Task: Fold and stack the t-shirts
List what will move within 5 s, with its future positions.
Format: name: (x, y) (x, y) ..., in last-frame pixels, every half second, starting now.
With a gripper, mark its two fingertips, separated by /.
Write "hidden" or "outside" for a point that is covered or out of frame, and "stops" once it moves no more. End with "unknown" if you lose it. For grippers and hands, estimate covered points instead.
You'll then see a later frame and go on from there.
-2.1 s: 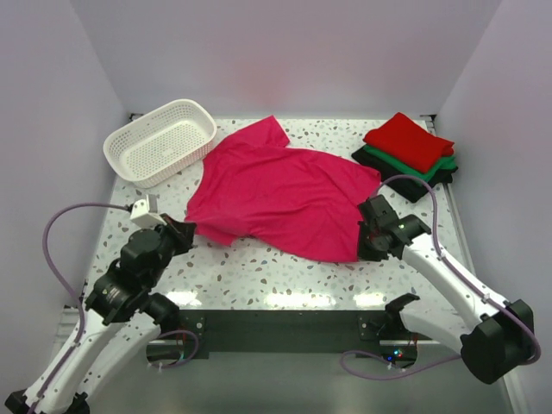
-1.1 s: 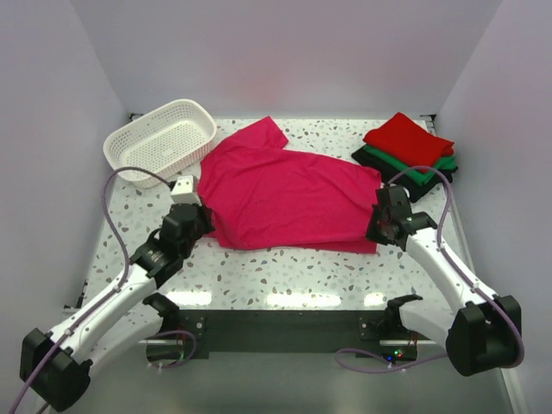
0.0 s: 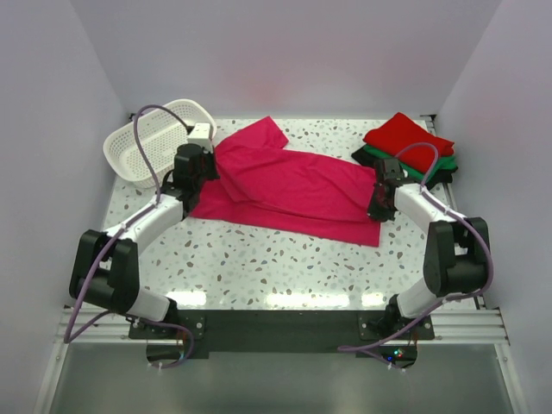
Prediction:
robot's left gripper: (213, 160)/(213, 160) (213, 154)/(213, 154) (218, 142)/(228, 143) (215, 171)/(234, 171) (206, 192)/(226, 189) (190, 199)/(212, 192) (189, 194)/(210, 186) (205, 202)/(226, 195) (204, 199)/(222, 191) (202, 198)/(220, 190) (203, 194)/(222, 186)
robot's right gripper: (375, 219)/(375, 219) (376, 213)/(376, 213) (370, 203)/(379, 205) (352, 199)/(365, 202) (336, 218)/(349, 221) (337, 223)/(349, 226) (339, 228)/(351, 231) (344, 230)/(358, 232) (353, 237)/(368, 240) (355, 245)/(370, 248) (356, 244)/(371, 247)

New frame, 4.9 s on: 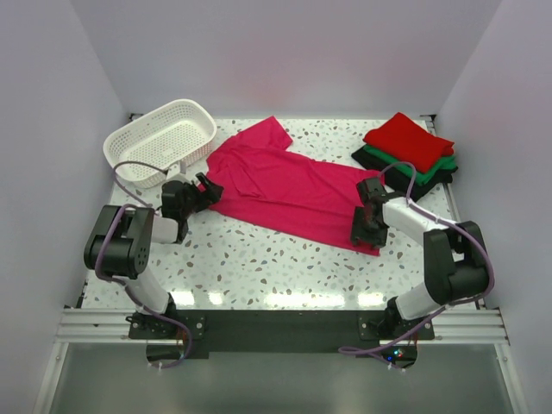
pink t-shirt: (287, 191) (287, 191) (287, 191) (287, 191) (287, 191) (287, 191) (287, 191) (287, 191) (287, 191) (285, 200) (283, 212)
robot's left gripper: (203, 195)/(221, 187) (228, 184)/(248, 183) (236, 191)/(248, 190) (243, 191)/(248, 190) (252, 187)/(252, 187) (263, 181)/(263, 181) (273, 177)/(273, 177) (271, 177)/(285, 178) (248, 174)/(266, 173) (237, 188)/(254, 185) (224, 212)/(240, 208)
robot's right gripper: (356, 244)/(371, 248) (350, 222)/(364, 225) (339, 218)/(352, 220) (339, 217)/(352, 219) (339, 217)/(352, 219) (339, 217)/(352, 219) (339, 218)/(352, 220) (338, 219)/(351, 221) (326, 202)/(339, 204) (324, 207)/(336, 208) (321, 224)/(333, 226)

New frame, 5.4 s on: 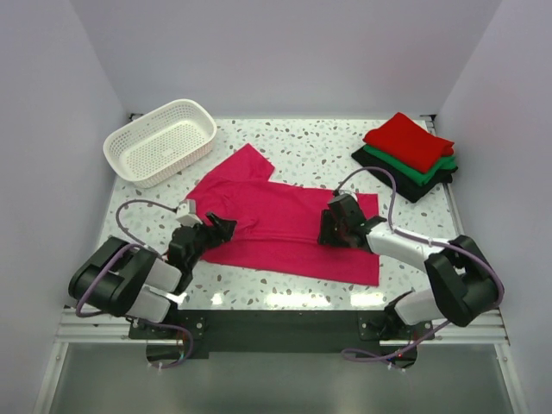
pink t-shirt: (281, 222) (282, 227) (282, 227) (282, 229) (283, 233) stops
robot's left gripper: (218, 225)/(235, 220) (212, 217)/(231, 213) (225, 215)/(243, 211) (221, 226)/(238, 222) (225, 220)/(242, 217) (229, 211)/(250, 210) (249, 166)/(268, 167) (249, 159)/(266, 160) (252, 158)/(267, 160) (253, 147)/(269, 150) (254, 152)/(269, 155)
robot's right gripper: (319, 240)/(331, 241) (321, 234)/(334, 235) (314, 234)/(327, 234) (317, 239)/(331, 240) (324, 250)/(338, 251) (343, 215)/(359, 219) (366, 207)/(379, 211) (378, 210)/(389, 214) (379, 211)/(384, 213) (377, 211)/(382, 213) (375, 210)/(379, 211)

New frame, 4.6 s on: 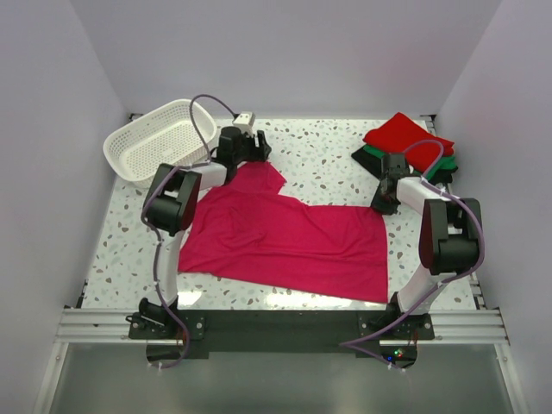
pink t-shirt: (283, 236) (283, 236) (283, 236) (283, 236) (283, 232) (284, 225) (285, 218) (286, 222) (287, 229) (287, 233) (287, 234)
robot's left gripper: (254, 146)/(270, 149) (254, 152)/(268, 154) (257, 152)/(263, 153) (261, 155)/(261, 155) (259, 148)/(259, 148) (262, 130)/(262, 130) (256, 138)/(256, 138) (238, 158)/(238, 158) (222, 187)/(222, 187) (208, 196)/(208, 196) (210, 210)/(210, 210)
robot's right gripper: (376, 210)/(381, 212) (375, 209)/(379, 211) (374, 209)/(378, 211) (378, 209)/(379, 209) (380, 206)/(380, 206) (381, 194)/(381, 194) (384, 186)/(384, 186) (389, 196)/(389, 196) (392, 212)/(392, 212) (394, 217)/(394, 217) (379, 220)/(391, 224)

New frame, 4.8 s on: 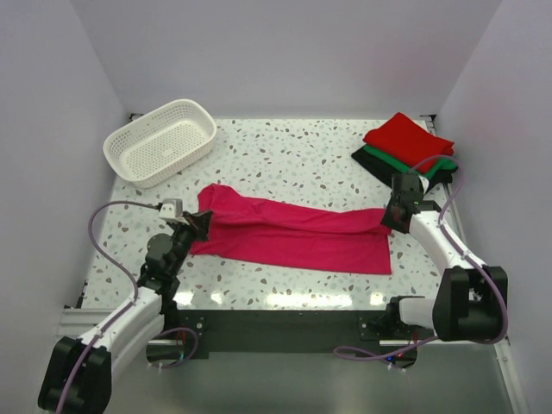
robot's left gripper: (210, 210)/(210, 210) (212, 213)/(213, 213) (209, 218)/(219, 218) (205, 222)/(218, 221) (202, 220)/(216, 219) (202, 220)/(216, 219) (202, 221)/(216, 220) stops
robot's right gripper: (387, 223)/(394, 226) (335, 214)/(348, 215) (267, 212)/(277, 210) (237, 219)/(246, 215) (236, 217)/(244, 212) (243, 217)/(243, 217) (249, 223)/(249, 223) (253, 232)/(253, 232) (254, 238)/(257, 236) (252, 238)/(258, 234) (244, 231)/(251, 225)

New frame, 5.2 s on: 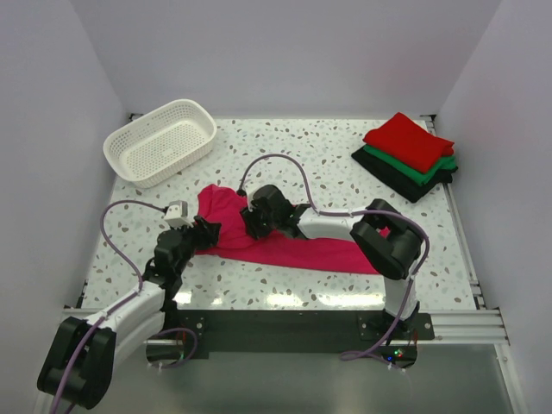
robot's left gripper: (204, 224)/(219, 223) (204, 224)/(219, 222) (204, 223)/(219, 222) (201, 220)/(217, 217) (201, 174)/(217, 170) (209, 177)/(222, 174) (215, 181)/(225, 179) (218, 179)/(218, 179) (212, 179)/(212, 179) (209, 183)/(209, 183) (211, 181)/(218, 178)
robot's right gripper: (247, 232)/(253, 227) (252, 233)/(253, 233) (254, 240)/(255, 238) (256, 242)/(263, 236) (308, 196)/(327, 192) (368, 199)/(387, 206) (371, 209)/(388, 216) (377, 215)/(384, 218) (384, 216)/(384, 216) stops

